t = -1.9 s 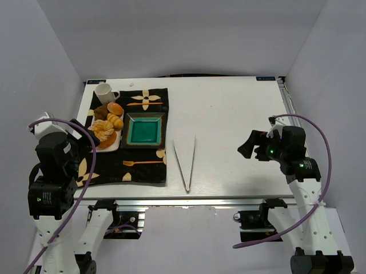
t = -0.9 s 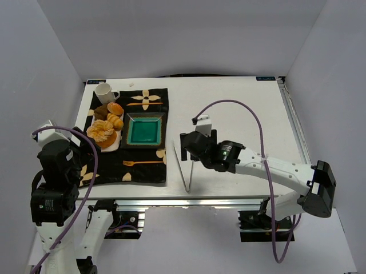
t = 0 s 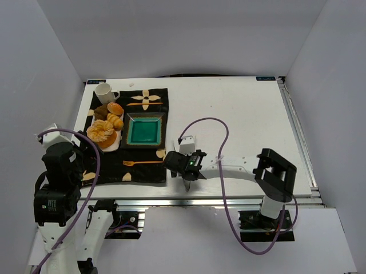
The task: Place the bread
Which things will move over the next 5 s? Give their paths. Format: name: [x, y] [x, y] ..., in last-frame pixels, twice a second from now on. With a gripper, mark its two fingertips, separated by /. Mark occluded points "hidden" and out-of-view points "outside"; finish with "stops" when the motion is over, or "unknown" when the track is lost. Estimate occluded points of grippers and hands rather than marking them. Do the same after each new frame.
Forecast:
metal tongs: [185, 161] [185, 161] [185, 161] [188, 161] [187, 152] [155, 135] [131, 128] [125, 125] [124, 126] [126, 128] [127, 130]
robot's left gripper: [75, 157]/[96, 142] [75, 158]/[96, 144] [76, 158]/[97, 144] [76, 159]/[97, 145] [76, 158]/[97, 144] [73, 156]/[94, 142] [60, 152]/[81, 135] [60, 153]/[81, 136] [60, 154]/[81, 137] stops
robot's right gripper: [177, 170]/[195, 168] [179, 168]/[196, 167] [178, 168]/[193, 167] [186, 169]/[192, 168] [187, 157]/[195, 154] [159, 144]/[165, 139] [131, 135]/[137, 129] [127, 131]/[133, 125] [125, 132]/[131, 126] [129, 136]/[135, 130] [130, 136]/[132, 134]

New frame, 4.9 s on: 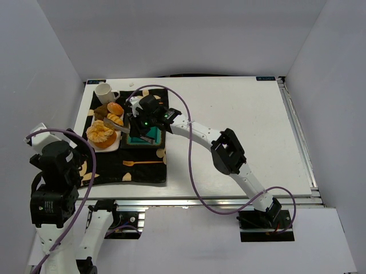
metal tongs: [128, 130] [122, 128] [132, 119] [159, 101] [182, 104] [173, 115] [168, 122] stops
large round orange bread: [102, 134] [98, 136] [106, 126] [131, 101] [156, 103] [145, 117] [140, 125] [140, 128] stops
robot's left gripper: [61, 157]/[82, 140] [60, 159]/[81, 142] [58, 160]/[79, 143] [48, 158]/[69, 139] [63, 150]/[84, 134] [67, 150]/[87, 134] [68, 152]/[88, 136] [67, 153]/[87, 137] [68, 153]/[88, 137] [71, 154]/[91, 138] [72, 154]/[91, 138]
robot's right gripper: [130, 136]/[132, 134] [125, 135]/[127, 134] [118, 126]/[120, 125] [158, 103]/[160, 103] [181, 108]/[183, 109] [173, 119]/[174, 120] [169, 124]/[170, 126] [169, 127]/[170, 128] [170, 129]/[171, 129] [170, 128]/[172, 130] [169, 126]/[172, 128]

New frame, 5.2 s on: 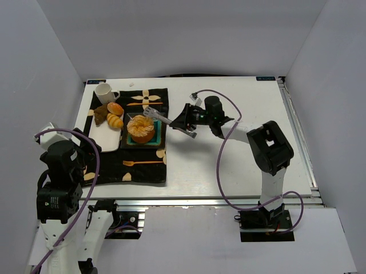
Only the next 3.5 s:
metal tongs: [169, 122] [184, 119] [209, 128] [202, 157] [192, 164] [183, 164] stops
robot's left gripper: [72, 154]/[91, 138] [71, 154]/[91, 138] [72, 154]/[91, 138] [73, 157]/[91, 141] [74, 159]/[92, 143] [75, 161]/[93, 145] [73, 163]/[92, 147] [72, 166]/[91, 150]
robot's right gripper: [169, 125]/[173, 127] [181, 114]/[186, 115] [205, 135]/[215, 137] [195, 163]/[205, 165] [186, 170]/[197, 170] [176, 169]/[192, 169] [187, 143]/[206, 145] [228, 156]/[246, 159]

